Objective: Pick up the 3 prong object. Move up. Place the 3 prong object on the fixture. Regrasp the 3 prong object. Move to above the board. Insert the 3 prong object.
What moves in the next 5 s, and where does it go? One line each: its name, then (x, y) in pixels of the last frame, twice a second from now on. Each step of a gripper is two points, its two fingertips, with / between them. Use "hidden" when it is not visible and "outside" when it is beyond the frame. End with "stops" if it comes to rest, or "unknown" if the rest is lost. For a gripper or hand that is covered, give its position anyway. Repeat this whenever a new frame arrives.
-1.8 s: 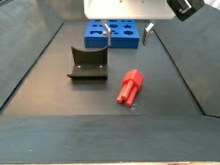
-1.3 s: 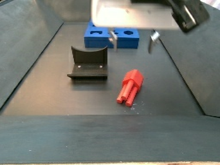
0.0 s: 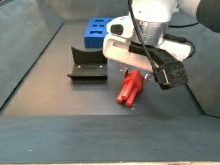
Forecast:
red three-prong object: (131, 87) (131, 86) (131, 85) (132, 75) (133, 63) (134, 49) (133, 31) (125, 20) (112, 17) (104, 18) (97, 19)
gripper: (128, 81)/(139, 85) (128, 80)/(139, 84) (128, 79)/(139, 83) (128, 72)/(139, 75) (129, 60)/(142, 64) (131, 43)/(145, 47) (131, 26)/(146, 30) (116, 19)/(131, 21) (104, 17)/(118, 19) (94, 17)/(107, 19) (85, 16)/(98, 18)

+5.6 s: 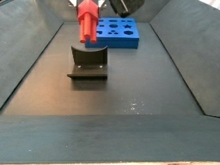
red three-prong object: (88, 20) (90, 26) (90, 49) (89, 52) (89, 55) (88, 57) stops
gripper: (82, 15)/(95, 15) (83, 22)/(96, 22) (83, 44)/(95, 44) (83, 51)/(94, 51) (76, 49)/(100, 49) (72, 31)/(99, 32) (70, 12)/(99, 12) (72, 4)/(101, 3) (72, 7)/(100, 4) (72, 8)/(101, 5) (72, 6)/(102, 4)

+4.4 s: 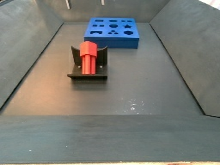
red three-prong object: (88, 57) (88, 57) (88, 57) (88, 57) (88, 57) (88, 57) (88, 57) (89, 57) (86, 47) (81, 31) (76, 12)
gripper: (72, 8)/(101, 5) (72, 7)/(102, 4) (72, 5)/(103, 4) (71, 4)/(103, 2) (76, 22)/(105, 19) (78, 40)/(105, 38) (79, 53)/(104, 51) (78, 56)/(103, 54) (81, 47)/(93, 47) (75, 25)/(88, 25) (69, 2)/(84, 3)

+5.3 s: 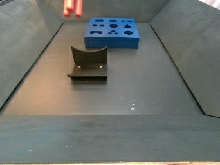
red three-prong object: (73, 1) hidden hidden hidden hidden hidden hidden hidden hidden (123, 2) (121, 10)
gripper: outside outside outside outside outside outside outside outside outside outside (117, 6)/(124, 8)

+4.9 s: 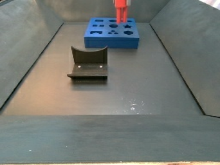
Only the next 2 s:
red three-prong object: (121, 8) (117, 17) (117, 19) (117, 22) (116, 25)
gripper: (117, 4)/(125, 5) (115, 13)/(120, 15) (111, 14)/(117, 17) (111, 15)/(117, 18) (114, 21)/(119, 24)

